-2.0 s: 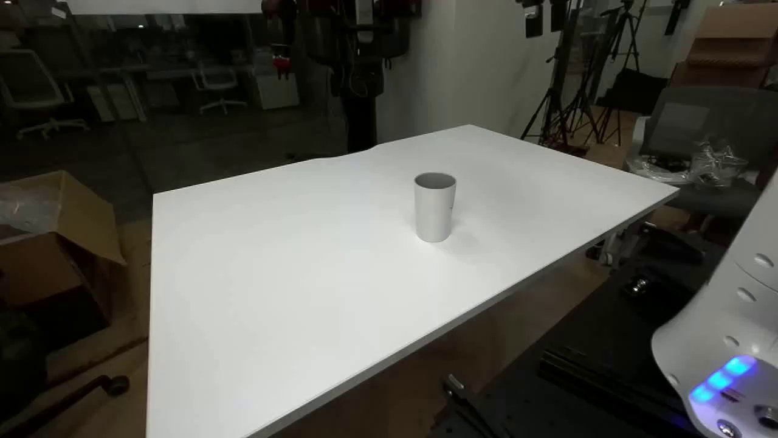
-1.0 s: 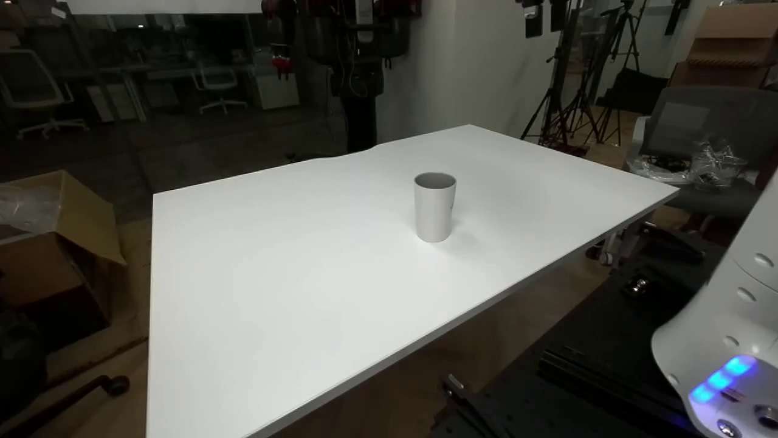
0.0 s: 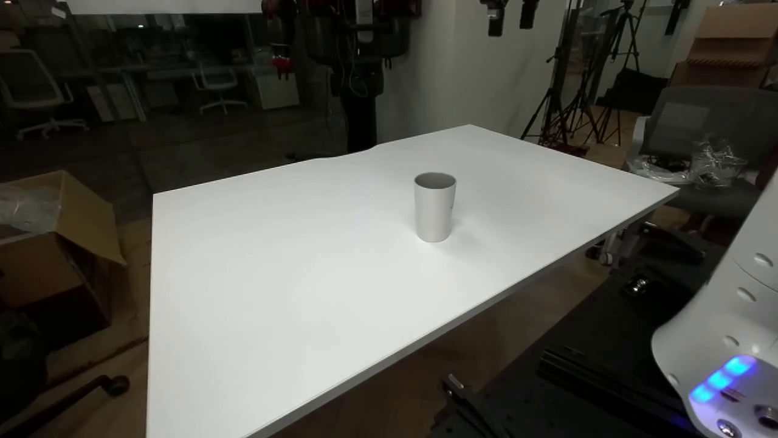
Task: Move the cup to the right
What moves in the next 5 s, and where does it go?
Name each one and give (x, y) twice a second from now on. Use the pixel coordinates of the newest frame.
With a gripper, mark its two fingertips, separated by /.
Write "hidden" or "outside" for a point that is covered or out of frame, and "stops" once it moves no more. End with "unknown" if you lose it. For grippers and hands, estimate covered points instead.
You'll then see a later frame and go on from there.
gripper: (524, 27)/(496, 35) (471, 77)/(437, 77) (473, 115)/(440, 124) (461, 134)/(432, 152) (446, 147)/(418, 164) (447, 150)/(420, 167) (449, 161)/(428, 182) (453, 159)/(433, 180) (465, 146)/(446, 166) (478, 146)/(461, 164) (459, 142)/(443, 160)

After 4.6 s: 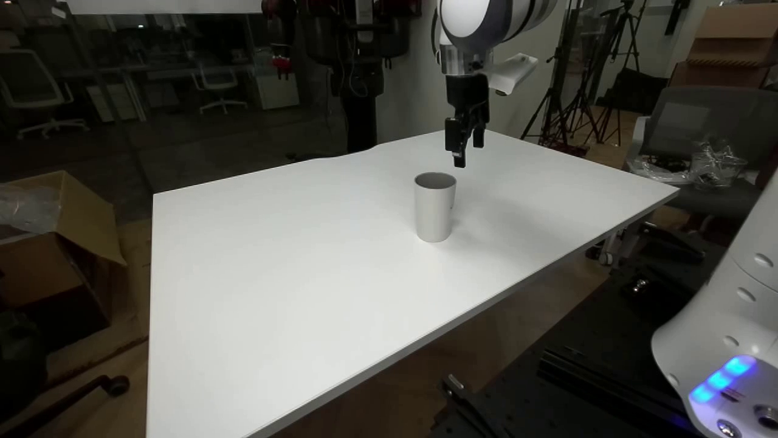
white mug: (434, 207) (434, 207) (434, 207) (434, 207) (432, 206) (421, 202) (411, 203) (408, 203) (409, 203) (413, 200) (431, 190)
gripper: (477, 146)/(460, 164) (457, 143)/(440, 161) (457, 148)/(442, 166) (441, 158)/(431, 178) (432, 168)/(429, 181) (420, 178)/(420, 180) (408, 179)/(409, 181) (406, 179)/(407, 181) (406, 179)/(407, 182) (410, 177)/(410, 180) (433, 163)/(432, 165)

